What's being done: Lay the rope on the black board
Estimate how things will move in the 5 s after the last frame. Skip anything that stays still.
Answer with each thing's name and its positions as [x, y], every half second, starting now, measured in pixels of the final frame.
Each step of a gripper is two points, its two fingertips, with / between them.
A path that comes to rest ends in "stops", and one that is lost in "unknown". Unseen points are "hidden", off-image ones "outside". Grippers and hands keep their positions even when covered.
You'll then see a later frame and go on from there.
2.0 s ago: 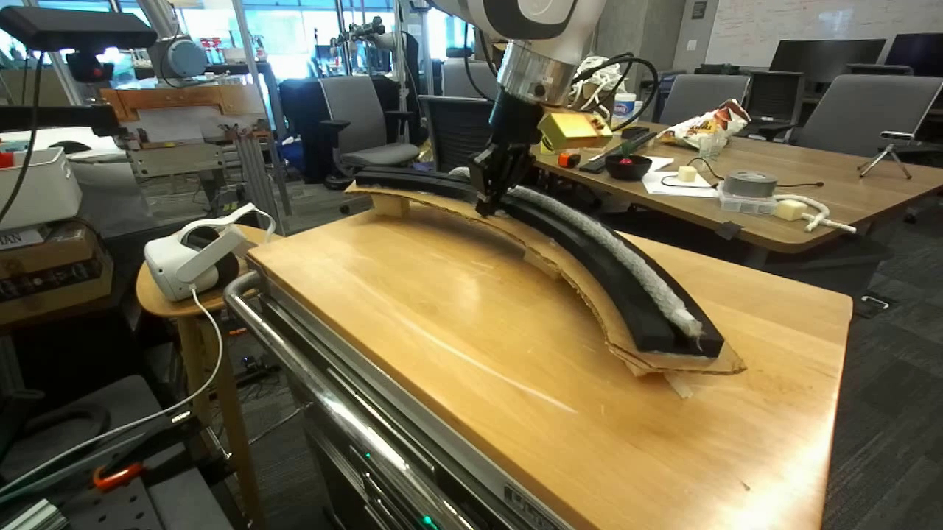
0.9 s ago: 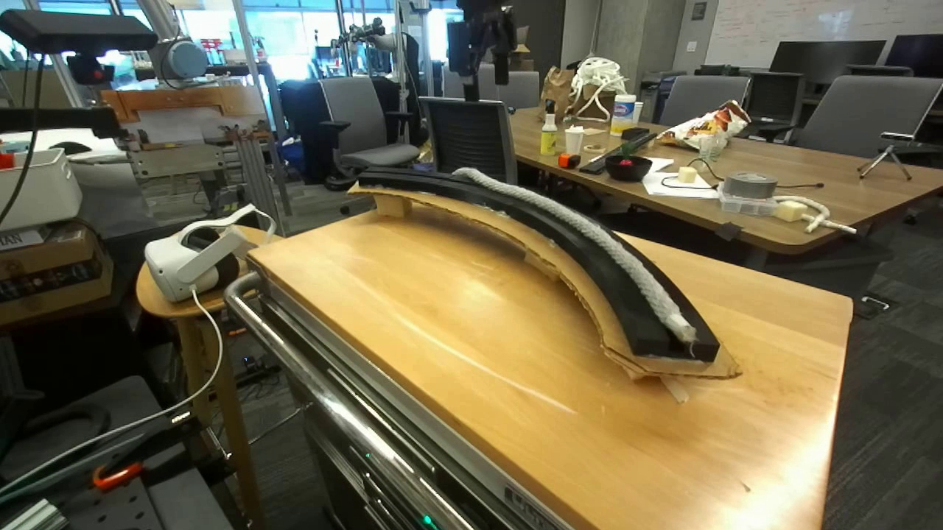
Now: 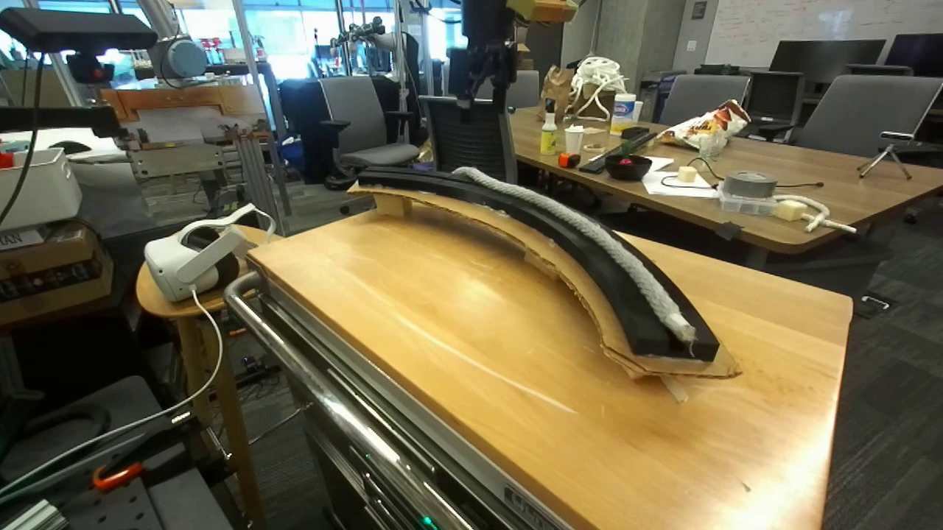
gripper: [498, 115]/[470, 125] [502, 128]/[469, 136] [493, 150]/[455, 155] [494, 158]/[454, 161] [495, 168]/[455, 169] [491, 178]/[462, 179] [480, 182]/[474, 182] [486, 181]/[481, 181] [502, 157]/[498, 157] [496, 152]/[491, 152] [495, 161]/[491, 162]

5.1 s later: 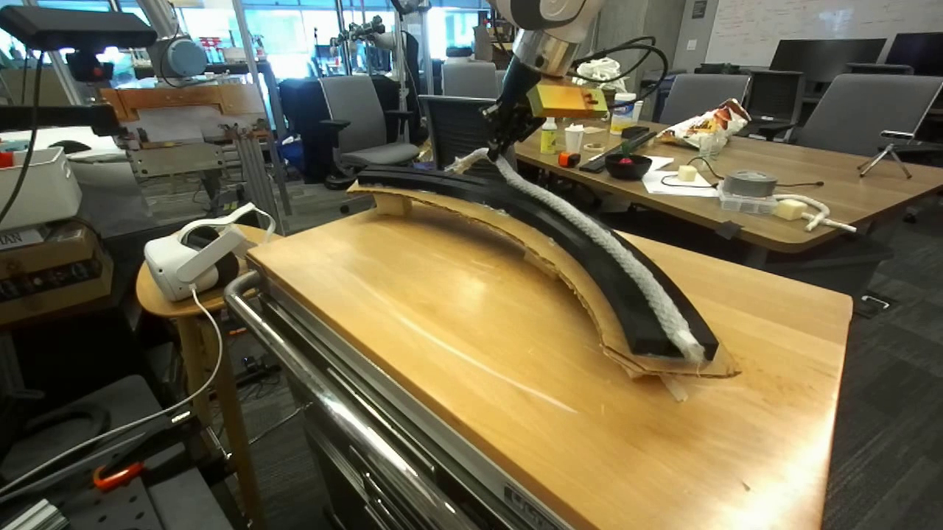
gripper: [496, 162]/[492, 162] [498, 161]/[494, 161] [482, 158]/[478, 159] [473, 166]/[470, 168] [483, 172]/[480, 174] [488, 160]/[484, 162] [478, 176]/[475, 178] [472, 182]/[469, 184] [473, 188]/[471, 190] [474, 181]/[472, 183] [472, 175]/[470, 177]

